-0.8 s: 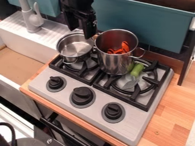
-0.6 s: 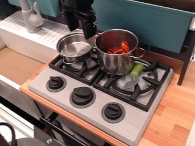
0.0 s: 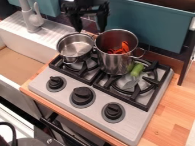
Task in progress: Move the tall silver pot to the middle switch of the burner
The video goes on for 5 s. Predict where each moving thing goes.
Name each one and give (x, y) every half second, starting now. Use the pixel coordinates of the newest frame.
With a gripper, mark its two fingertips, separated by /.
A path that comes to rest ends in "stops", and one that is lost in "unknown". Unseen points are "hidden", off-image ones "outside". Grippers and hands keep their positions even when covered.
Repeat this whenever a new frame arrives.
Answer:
tall silver pot: (117, 52) (117, 52) (117, 52) (117, 52) (117, 52) (120, 50) (126, 47) (126, 36) (106, 46) (96, 69) (104, 76)
green-handled gray spatula: (134, 76) (134, 76) (134, 76) (134, 76) (134, 76) (138, 72) (139, 71) (139, 71) (140, 71) (140, 71) (138, 71)
orange striped plush toy: (119, 51) (119, 51) (119, 51) (119, 51) (119, 51) (123, 52) (130, 48) (132, 37) (111, 46) (100, 72) (107, 79)
black robot gripper: (79, 32)/(101, 32) (92, 32)/(117, 30) (80, 37)/(107, 36) (87, 57)/(112, 54) (90, 62)/(112, 59) (97, 53)/(105, 53) (103, 48)/(108, 47) (102, 37)/(107, 36) (82, 44)/(86, 44) (75, 65)/(79, 65) (82, 71)/(87, 71)

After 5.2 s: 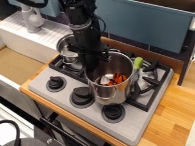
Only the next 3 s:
tall silver pot: (109, 77) (97, 70) (93, 68) (89, 67) stops
orange striped plush toy: (112, 80) (100, 73) (96, 71) (91, 70) (90, 69) stops
black robot gripper: (87, 73)/(91, 73) (75, 65)/(79, 65) (72, 62)/(76, 63) (68, 59)/(72, 61) (66, 51)/(75, 54) (65, 41)/(79, 46) (64, 31)/(83, 38)

